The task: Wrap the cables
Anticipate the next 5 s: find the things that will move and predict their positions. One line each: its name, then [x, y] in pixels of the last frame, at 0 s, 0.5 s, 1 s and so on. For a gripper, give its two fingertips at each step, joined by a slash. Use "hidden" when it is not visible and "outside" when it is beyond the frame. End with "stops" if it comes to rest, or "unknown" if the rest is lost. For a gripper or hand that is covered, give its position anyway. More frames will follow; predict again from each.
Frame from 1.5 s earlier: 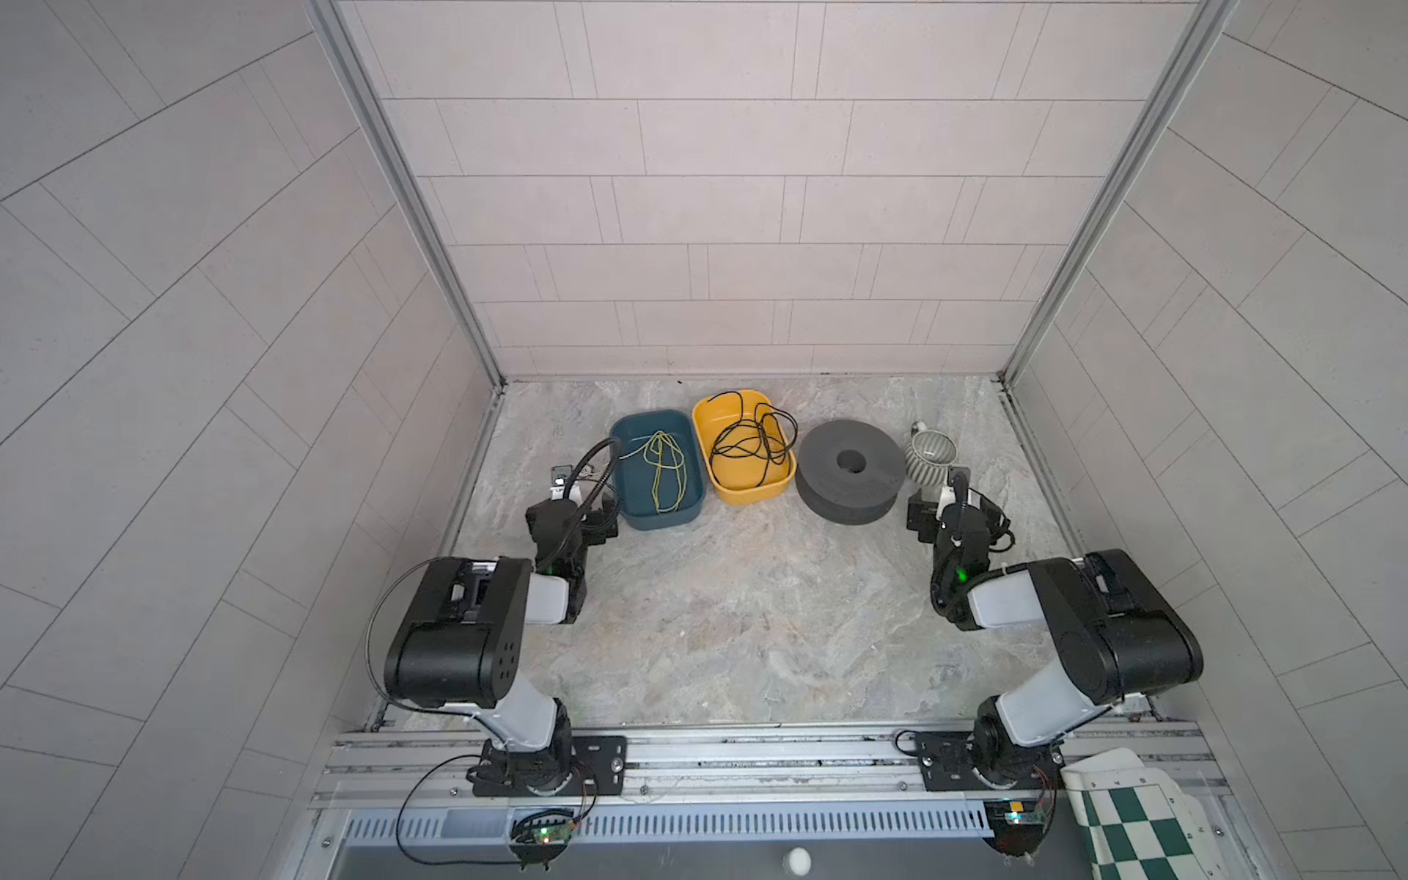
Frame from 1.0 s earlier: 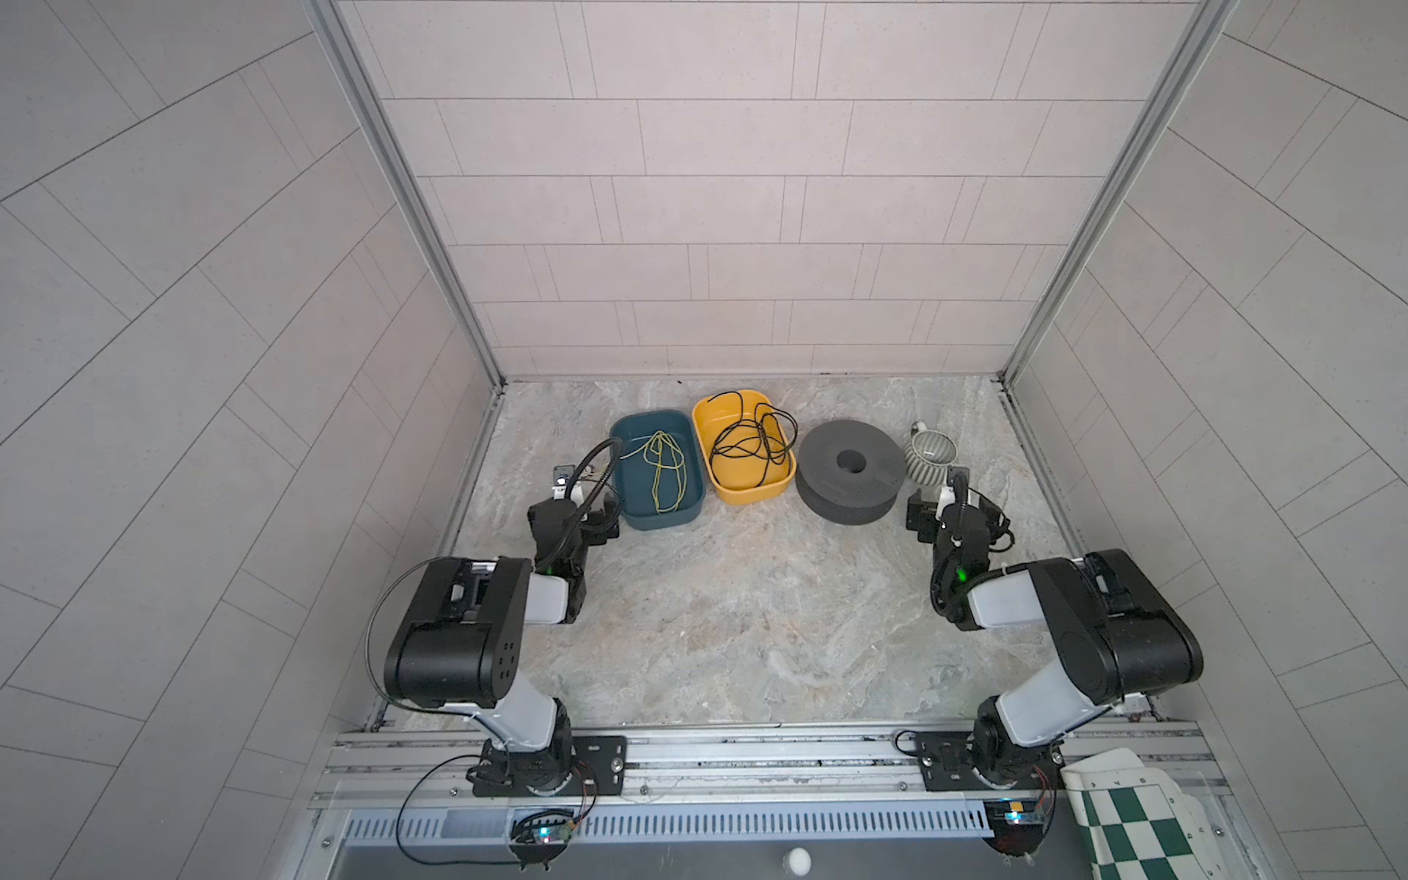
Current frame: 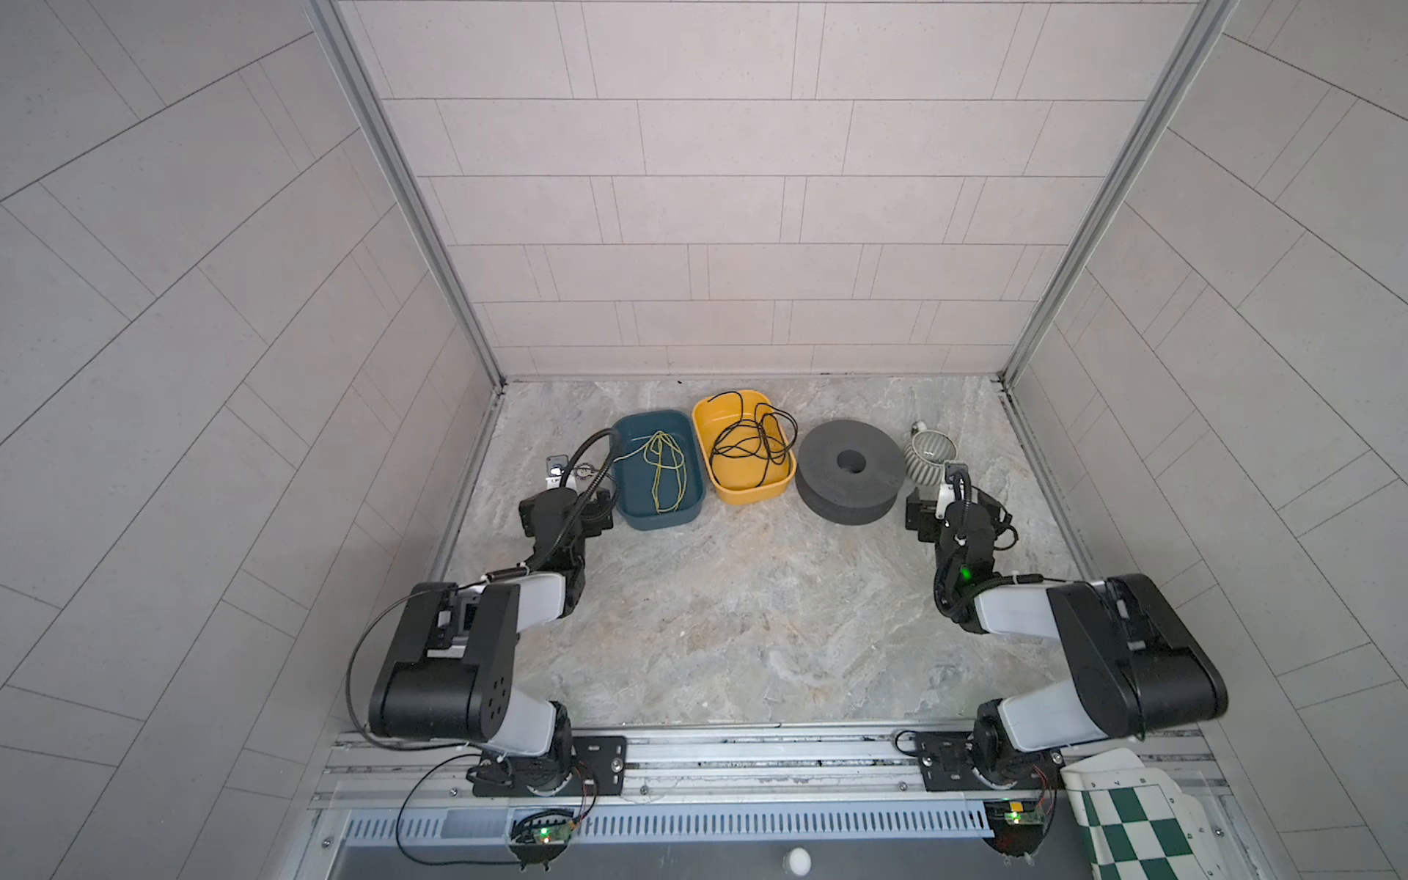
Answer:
black cable: [752, 438] [752, 438] [752, 438] [752, 438] [752, 438] [752, 438] [755, 444] [752, 447] [752, 437] [752, 427] [789, 468]
left gripper: [561, 482]/[598, 484] [595, 472]/[616, 484] [629, 462]/[634, 484] [639, 460]/[641, 484] stops
right gripper: [926, 486]/[961, 486] [855, 463]/[875, 473] [784, 440]/[789, 460] [734, 436]/[738, 457] [720, 437]/[730, 456] [719, 442]/[730, 458] [737, 449]/[744, 455] [741, 449]/[748, 455] [744, 429]/[749, 437] [746, 409]/[750, 418] [832, 465]/[836, 473]

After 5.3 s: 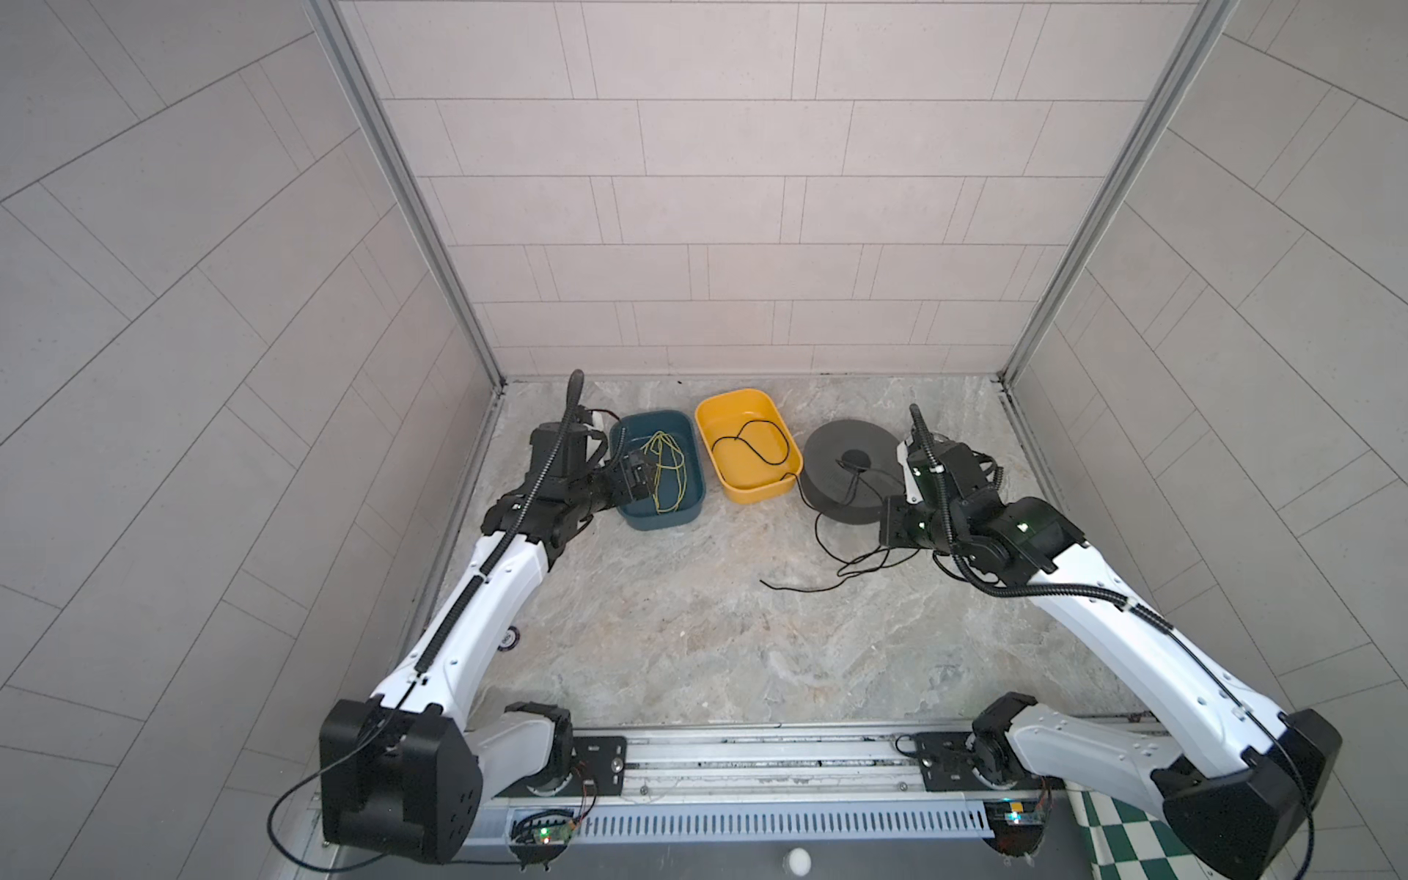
black cable: [825, 526] [842, 546] [849, 554] [849, 554] [849, 554] [844, 548] [832, 541] [815, 539] [818, 548] [821, 558] [828, 571]
left gripper: [651, 464]/[653, 488] [654, 466]/[655, 490] [657, 466]/[657, 491] [659, 466]/[659, 491] [660, 466]/[660, 491] [663, 465]/[664, 489] [665, 463]/[670, 488] [671, 461]/[679, 485] [691, 457]/[698, 479] [712, 453]/[717, 472] [716, 449]/[719, 468]
right gripper: [884, 535]/[889, 543] [870, 539]/[878, 554] [833, 516]/[844, 535] [795, 484]/[807, 503] [785, 477]/[792, 487] [783, 470]/[789, 478] [784, 462]/[791, 471] [797, 463]/[804, 472] [833, 492]/[840, 500] [869, 520]/[876, 529] [880, 534]/[888, 547]

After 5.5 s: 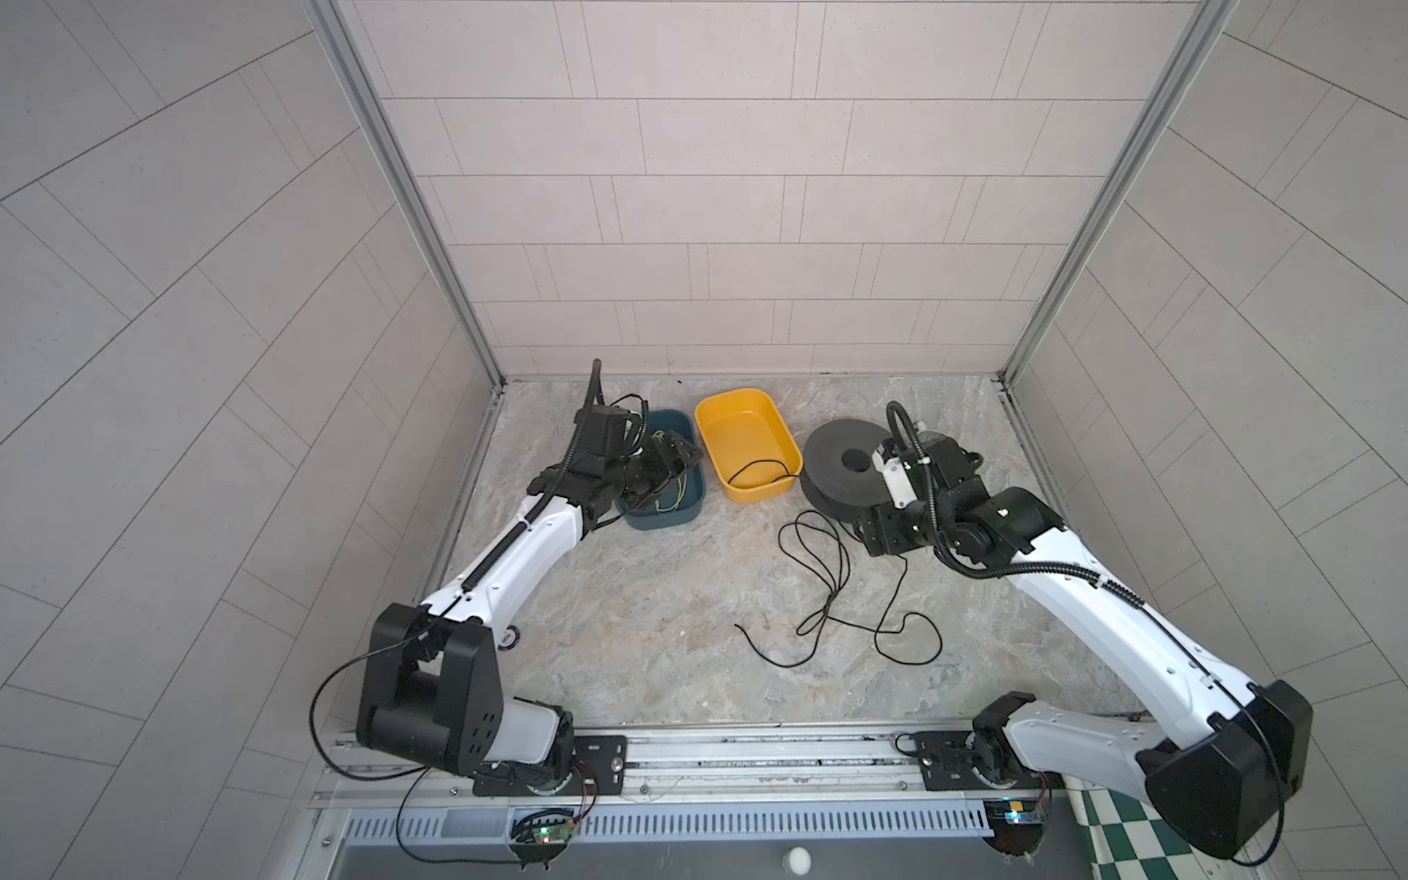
left gripper: [695, 444]/[697, 466] [674, 461]/[678, 484] [671, 468]/[675, 492] [671, 469]/[675, 493] [673, 469]/[677, 493] [680, 460]/[683, 485] [687, 466]/[688, 492] [689, 473]/[687, 501] [685, 478]/[684, 499] [680, 486]/[680, 495] [675, 462]/[675, 470]
right gripper: [854, 528]/[865, 550] [797, 499]/[810, 518] [775, 493]/[788, 509] [776, 497]/[784, 504] [778, 486]/[785, 493] [776, 497]/[782, 504] [765, 508]/[772, 514] [756, 506]/[763, 513] [749, 512]/[756, 519] [740, 525]/[746, 534] [772, 578]/[784, 593]

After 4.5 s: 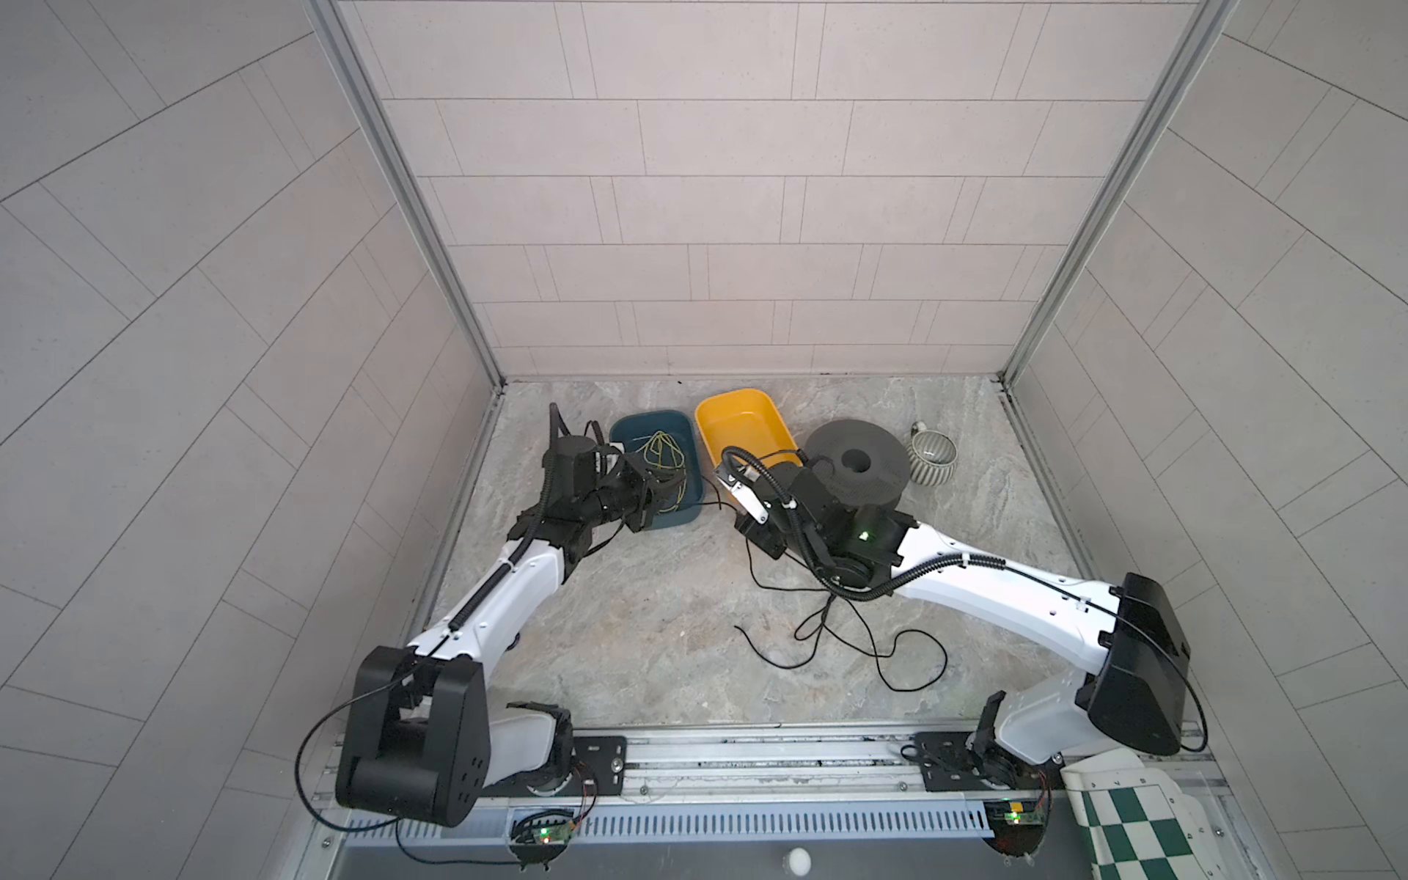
black cable: [827, 594] [824, 594] [823, 594] [829, 585] [828, 567] [825, 557] [825, 558] [825, 559] [823, 562] [842, 565] [871, 569]
left gripper: [680, 486]/[680, 495] [675, 460]/[675, 469] [663, 454]/[663, 462] [646, 454]/[646, 463] [636, 456]/[636, 464] [634, 458]/[634, 466] [634, 462]/[634, 471] [630, 470]/[629, 479] [615, 483]/[612, 492] [600, 489]/[595, 498] [587, 486]/[583, 495]
right gripper: [739, 526]/[746, 535] [774, 582]/[787, 597] [796, 626]/[811, 645] [824, 619]/[836, 630] [833, 574]/[842, 578] [843, 544]/[857, 555] [841, 538]/[853, 545] [846, 529]/[855, 533] [886, 510]/[891, 517] [959, 505]/[963, 514] [1041, 525]/[1045, 534]

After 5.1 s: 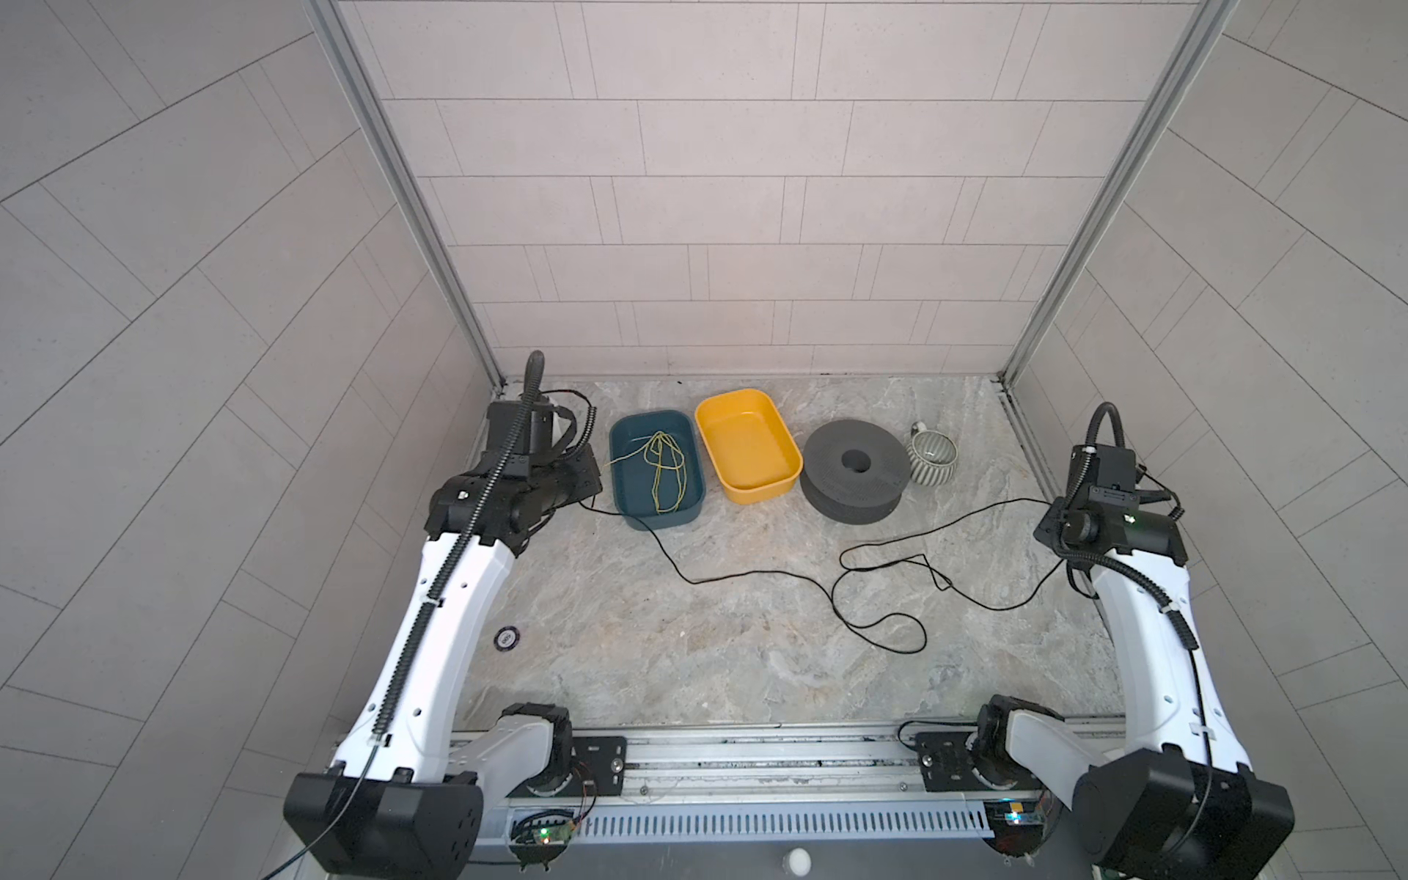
dark grey spool: [854, 469] [854, 469] [854, 469] [854, 469] [854, 469] [854, 469] [852, 465] [871, 463] [873, 486] [844, 497] [823, 499]
left gripper: [587, 486]/[583, 495] [590, 486]/[585, 495] [605, 491]/[601, 499] [614, 497]/[610, 506] [621, 501]/[616, 510] [625, 503]/[621, 512] [627, 504]/[623, 513] [630, 504]/[625, 513] [637, 504]/[633, 513] [645, 504]/[640, 513] [649, 504]/[645, 513]
right gripper: [1041, 530]/[1045, 539] [1036, 528]/[1043, 539] [1008, 488]/[994, 515] [946, 466]/[933, 488] [906, 466]/[905, 487] [882, 471]/[894, 494] [875, 464]/[886, 483] [888, 456]/[894, 471] [872, 474]/[878, 486] [831, 483]/[839, 491] [801, 482]/[809, 488]

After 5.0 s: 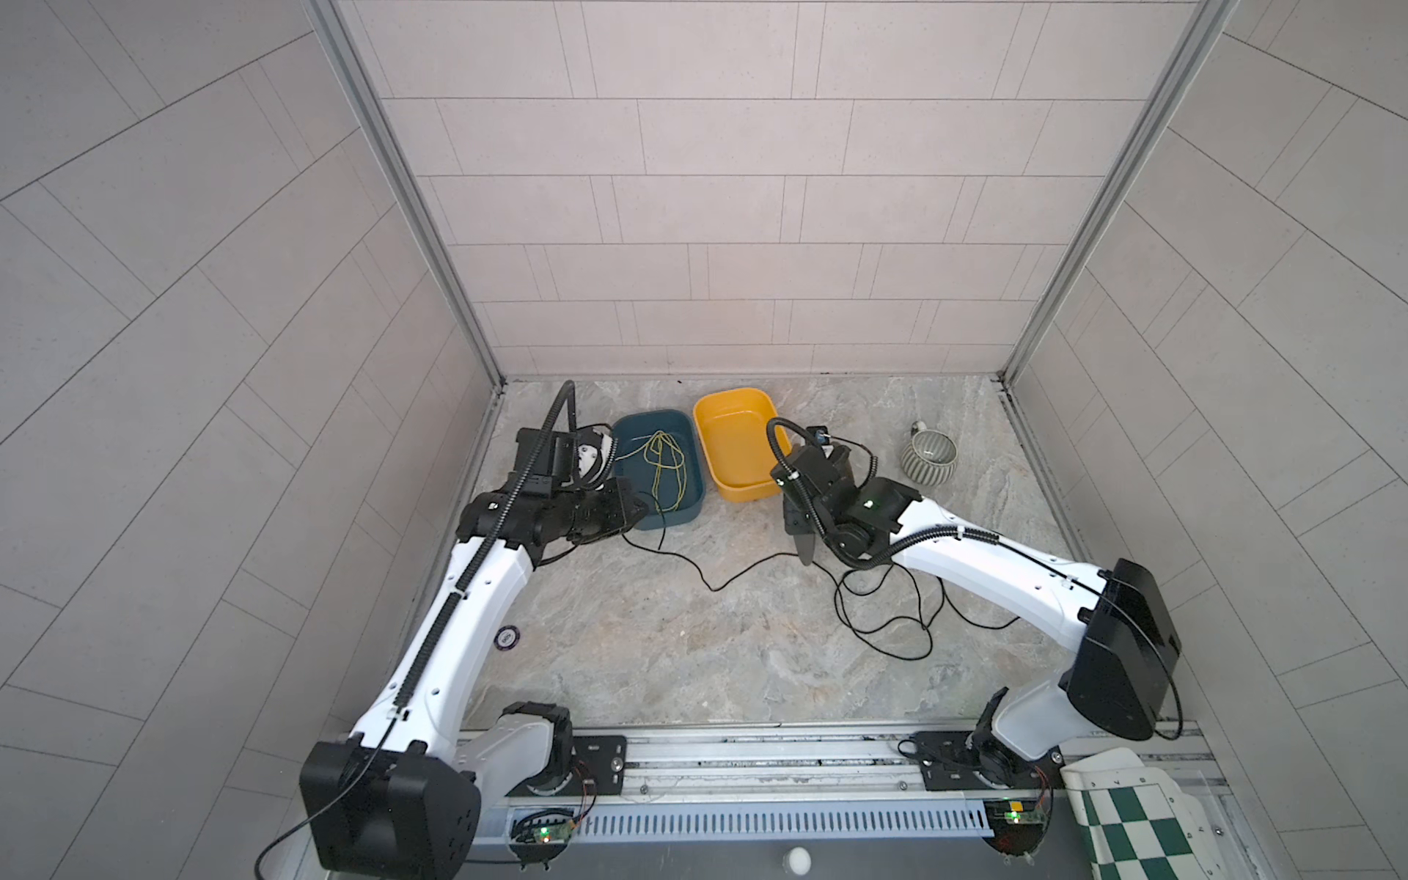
black cable: [876, 576] [876, 576] [876, 576] [877, 576] [879, 576] [880, 574] [880, 574] [880, 574] [881, 573] [884, 570] [905, 578]
left gripper: [649, 504]/[645, 513] [651, 506]/[646, 514] [654, 508]/[650, 516] [669, 510]/[665, 518] [681, 499]/[678, 507] [686, 482]/[684, 491] [685, 482]/[683, 491] [685, 482]/[683, 491] [687, 476]/[685, 485] [695, 459]/[692, 468] [747, 464]/[742, 479]
right gripper: [801, 482]/[810, 488] [797, 480]/[806, 487] [790, 481]/[807, 486] [785, 489]/[806, 493] [774, 521]/[794, 533] [759, 561]/[776, 585] [740, 562]/[753, 584] [721, 563]/[730, 584] [723, 564]/[729, 581] [765, 567]/[772, 575] [871, 550]/[878, 558]

